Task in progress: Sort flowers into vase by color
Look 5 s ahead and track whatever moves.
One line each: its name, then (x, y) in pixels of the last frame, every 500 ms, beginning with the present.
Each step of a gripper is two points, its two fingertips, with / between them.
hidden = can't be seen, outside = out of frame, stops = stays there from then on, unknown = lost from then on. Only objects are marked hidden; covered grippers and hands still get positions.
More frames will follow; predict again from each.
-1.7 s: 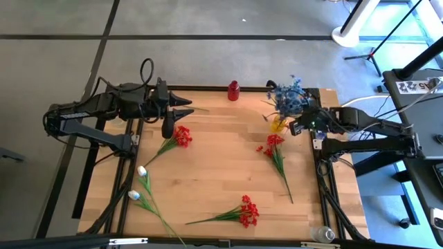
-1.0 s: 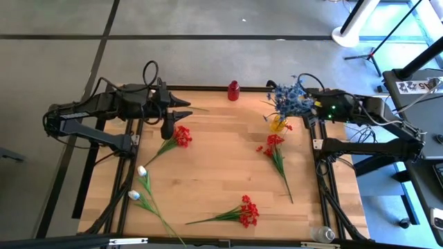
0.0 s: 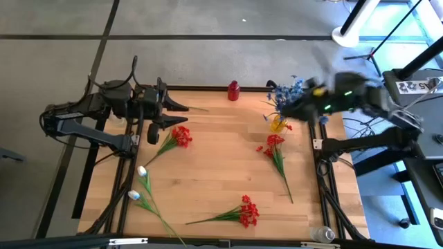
red flower bunch: (276, 156) (276, 156) (276, 156) (278, 155) (269, 160) (231, 140) (236, 67) (234, 56) (228, 59) (220, 59) (202, 43)
robot's left gripper: (189, 111)/(188, 120) (188, 122)/(185, 130) (191, 140)/(189, 147) (199, 153)/(196, 162) (203, 124)/(200, 133) (205, 79)/(205, 86) (207, 61)/(207, 69) (231, 60)/(232, 69) (233, 61)/(233, 69) (233, 65)/(233, 66) (213, 46)/(213, 46)
robot's right gripper: (278, 117)/(278, 112) (264, 183)/(267, 177) (278, 180)/(287, 177) (275, 165)/(285, 161) (270, 165)/(271, 165) (233, 147)/(233, 147) (235, 69)/(236, 68) (233, 69)/(233, 69) (229, 70)/(229, 70) (225, 74)/(225, 70) (230, 62)/(233, 47)

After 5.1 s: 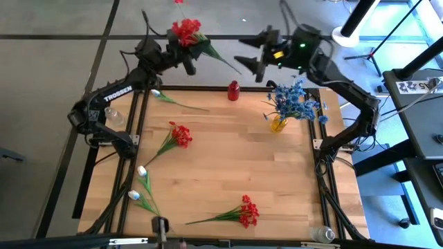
red flower bunch: (197, 39) (218, 46) (224, 49) (228, 55) (230, 61) (238, 66) (235, 70) (230, 68) (225, 65) stops
robot's left gripper: (210, 41)/(210, 41) (228, 50)/(228, 50) (230, 52)/(230, 53) (233, 57)/(233, 58) (232, 63)/(235, 68) (240, 65)/(244, 69) (235, 54)/(240, 58) (228, 52)/(229, 60) (216, 126)/(216, 135) (210, 189)/(209, 199) (218, 207)/(217, 217)
robot's right gripper: (234, 56)/(239, 40) (259, 49)/(266, 35) (255, 59)/(262, 47) (254, 62)/(261, 48) (254, 63)/(261, 50) (254, 67)/(261, 54) (255, 69)/(262, 57) (257, 76)/(263, 62) (254, 99)/(256, 83) (256, 163)/(257, 145) (255, 186)/(256, 168)

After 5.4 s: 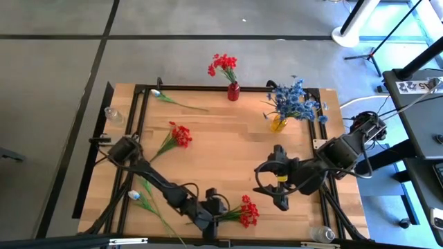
red flower bunch: (224, 67) (224, 67) (224, 67) (224, 67) (224, 67) (224, 67) (224, 67) (224, 67) (224, 67) (224, 67) (236, 61)
red flower bunch: (237, 214) (237, 210) (235, 176) (229, 115) (222, 54) (223, 47) (230, 42) (244, 29) (250, 31) (246, 44) (242, 55)
robot's left gripper: (227, 211)/(227, 220) (228, 210)/(228, 216) (238, 186)/(238, 187) (224, 94)/(224, 95) (218, 56)/(219, 57) (221, 64)/(221, 65) (220, 64)/(220, 69) (192, 66)/(194, 72) (193, 72)/(195, 78) stops
robot's right gripper: (254, 190)/(255, 172) (258, 194)/(260, 177) (264, 168)/(265, 150) (264, 106)/(268, 87) (232, 62)/(235, 48) (213, 59)/(214, 49) (213, 52)/(213, 52) (238, 22)/(238, 22) (245, 30)/(245, 30) (239, 44)/(240, 44) (239, 55)/(240, 54)

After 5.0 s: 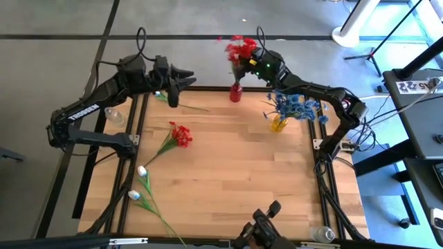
red flower bunch: (242, 55) (240, 61) (245, 68) stops
red flower bunch: (174, 140) (174, 140) (174, 140) (174, 140) (174, 140) (183, 130) (195, 117) (206, 72) (211, 56) (224, 57) (228, 55)
robot's left gripper: (194, 74)/(196, 79) (188, 92)/(190, 96) (179, 112)/(183, 116) (166, 138)/(172, 143) (162, 147)/(169, 152) (163, 146)/(170, 152) (183, 136)/(183, 137) (209, 75)/(209, 76) (217, 64)/(218, 64) (231, 63)/(232, 63) (233, 63)/(233, 63)
robot's right gripper: (239, 55)/(240, 54) (235, 61)/(243, 57) (236, 44)/(246, 38) (228, 48)/(238, 39) (229, 48)/(238, 39) (229, 50)/(238, 41) (242, 44)/(252, 33) (262, 48)/(272, 36) (258, 62)/(268, 50) (259, 62)/(269, 50) (264, 62)/(274, 50)

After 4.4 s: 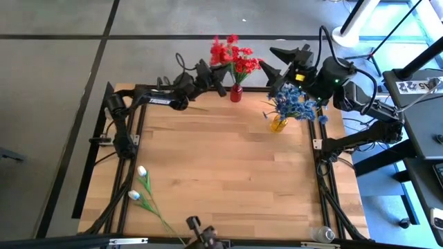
red flower bunch: (224, 57) (227, 55) (233, 56) (235, 62) (231, 68) stops
robot's left gripper: (230, 64)/(230, 64) (231, 62)/(232, 62) (238, 62)/(238, 62) (236, 69)/(237, 70) (231, 77)/(234, 80) (226, 76)/(230, 80) (204, 85)/(209, 88) (168, 93)/(173, 90) (169, 95)/(173, 91) (168, 100)/(173, 96) (167, 99)/(171, 95)
robot's right gripper: (259, 62)/(269, 50) (263, 62)/(273, 50) (264, 61)/(275, 49) (266, 61)/(276, 49) (265, 64)/(275, 52) (266, 63)/(277, 51) (269, 61)/(281, 49) (269, 63)/(281, 50) (269, 66)/(281, 53) (272, 66)/(284, 54) (272, 67)/(284, 55)

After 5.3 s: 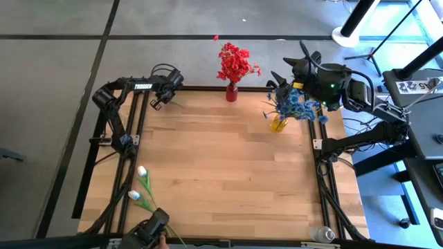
white tulip: (170, 101) (185, 98) (209, 120) (209, 152) (211, 155) (228, 151) (275, 166) (335, 200) (344, 209) (348, 209) (350, 208)
robot's left gripper: (169, 100)/(169, 99) (185, 90)/(185, 90) (211, 117)/(211, 117) (211, 151)/(211, 151) (213, 156)/(213, 157) (204, 161)/(203, 167) (202, 167)/(199, 175) (208, 159)/(207, 167) (209, 159)/(206, 167) (211, 159)/(209, 167) (212, 157)/(211, 165)
robot's right gripper: (272, 71)/(283, 59) (257, 84)/(264, 69) (237, 118)/(238, 103) (216, 146)/(218, 132) (207, 150)/(208, 146) (218, 144)/(218, 143) (275, 161)/(275, 161) (348, 207)/(348, 207) (343, 212)/(343, 212) (349, 212)/(349, 212) (350, 211)/(350, 211)

